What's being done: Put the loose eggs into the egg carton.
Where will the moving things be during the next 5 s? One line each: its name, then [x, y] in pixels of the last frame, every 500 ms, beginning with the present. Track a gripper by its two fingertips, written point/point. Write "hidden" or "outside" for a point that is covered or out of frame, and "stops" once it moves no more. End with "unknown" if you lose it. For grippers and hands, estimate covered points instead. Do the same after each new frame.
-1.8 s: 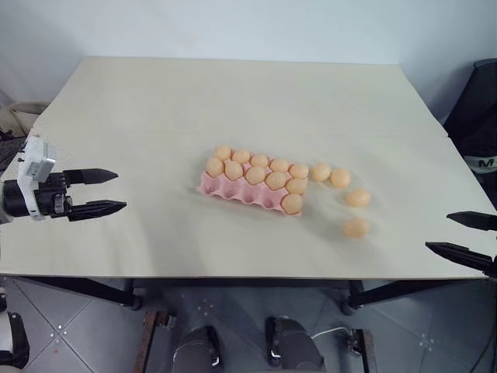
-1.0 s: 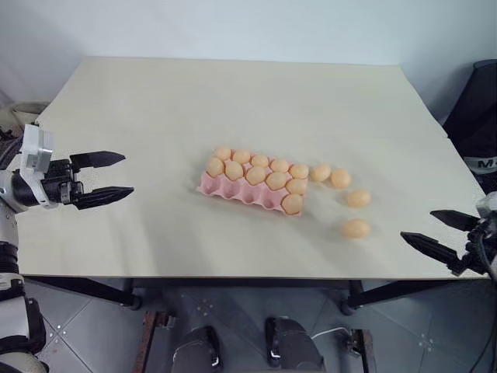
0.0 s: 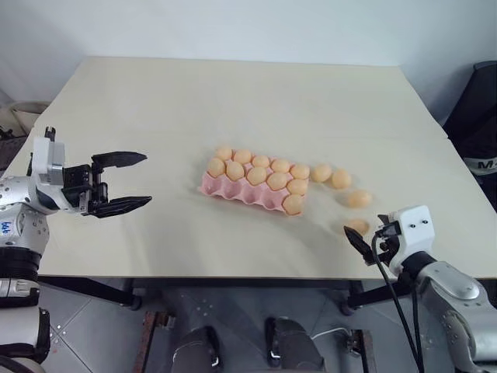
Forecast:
beige egg: [356, 228] [356, 228] [358, 222] [318, 206] [278, 190] [272, 195] [281, 198] stops
beige egg: [358, 198] [358, 198] [358, 198] [359, 198] [360, 198] [363, 198] [370, 203] [369, 203] [368, 202] [360, 199] [323, 185]
beige egg: [340, 178] [340, 178] [340, 178] [341, 178] [342, 178] [342, 178] [352, 182] stops
beige egg: [321, 172] [321, 172] [321, 172] [322, 171] [323, 171] [325, 170] [334, 175] stops
left gripper: [148, 157]/[153, 198] [152, 157]/[157, 198] [151, 155]/[156, 197] [146, 157]/[153, 200] [142, 159]/[149, 202] [144, 158]/[152, 201] [145, 149]/[153, 191] stops
right gripper: [343, 226]/[377, 215] [339, 226]/[370, 218] [342, 222]/[371, 216] [303, 210]/[330, 199] [264, 197]/[289, 181] [254, 194]/[279, 172] [351, 201]/[379, 174] [427, 230]/[457, 203] [394, 216]/[422, 196] [345, 204]/[370, 189] [309, 192]/[332, 176]

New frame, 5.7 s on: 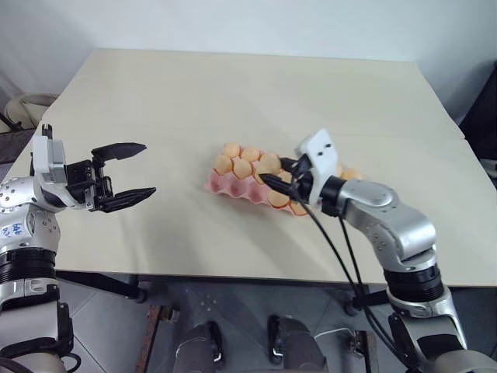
beige egg: [269, 165] [257, 183] [254, 192] [255, 192] [257, 191] [257, 191] [255, 191] stops
beige egg: [352, 178] [350, 178] [348, 177] [349, 178] [351, 178] [351, 178] [348, 176] [347, 175] [336, 172] [283, 163] [237, 167]
right gripper: [259, 175]/[279, 159] [243, 190]/[263, 169] [235, 198]/[256, 172] [295, 204]/[318, 177] [371, 210]/[397, 183] [385, 201]/[413, 177] [347, 184]/[374, 168] [332, 177]/[358, 165] [323, 176]/[349, 165] [270, 170]/[295, 156] [225, 176]/[248, 159]

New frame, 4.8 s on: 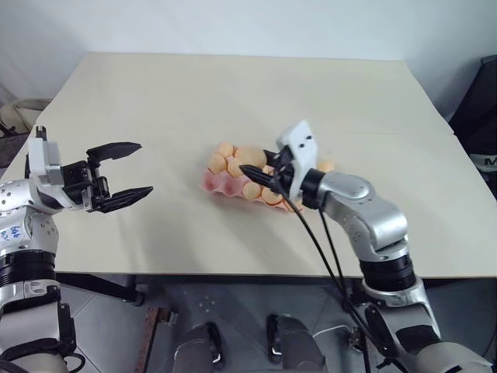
beige egg: [252, 158] [230, 171] [226, 181] [226, 184] [225, 184] [226, 184] [227, 184] [226, 184] stops
beige egg: [323, 169] [323, 169] [321, 169] [320, 169] [320, 169] [321, 169] [321, 169] [322, 169] [320, 168] [318, 154] [262, 143]
left gripper: [142, 145]/[154, 187] [129, 154]/[141, 196] [117, 156]/[129, 198] [118, 164]/[126, 205] [117, 168]/[122, 209] [120, 164]/[126, 205] [122, 160]/[130, 201] [119, 161]/[128, 203] [120, 163]/[128, 206] [123, 164]/[131, 207] [120, 160]/[130, 203]
right gripper: [238, 166]/[262, 150] [219, 180]/[241, 163] [211, 188]/[236, 167] [272, 164]/[301, 144] [338, 148]/[369, 131] [335, 156]/[363, 139] [332, 163]/[356, 147] [316, 169]/[339, 155] [308, 172]/[329, 159] [305, 159]/[327, 148] [248, 148]/[272, 136]

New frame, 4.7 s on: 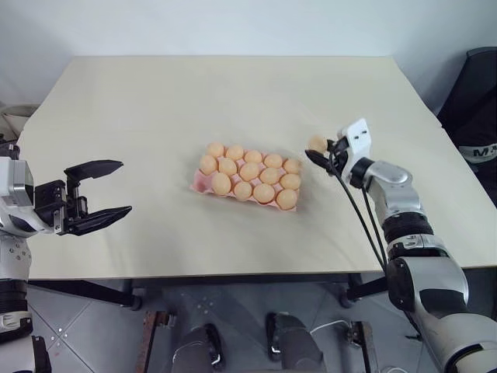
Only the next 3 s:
beige egg: [318, 145] [224, 141] [203, 162] [198, 167] [203, 178] stops
left gripper: [123, 164]/[132, 207] [117, 158]/[128, 200] [108, 160]/[120, 202] [103, 163]/[116, 205] [106, 164]/[118, 206] [109, 153]/[128, 184] [116, 149]/[131, 183]
right gripper: [304, 150]/[327, 140] [211, 147]/[235, 134] [192, 171]/[214, 157] [187, 176]/[210, 161] [169, 173]/[198, 151] [283, 179]/[298, 148] [344, 203]/[358, 174]

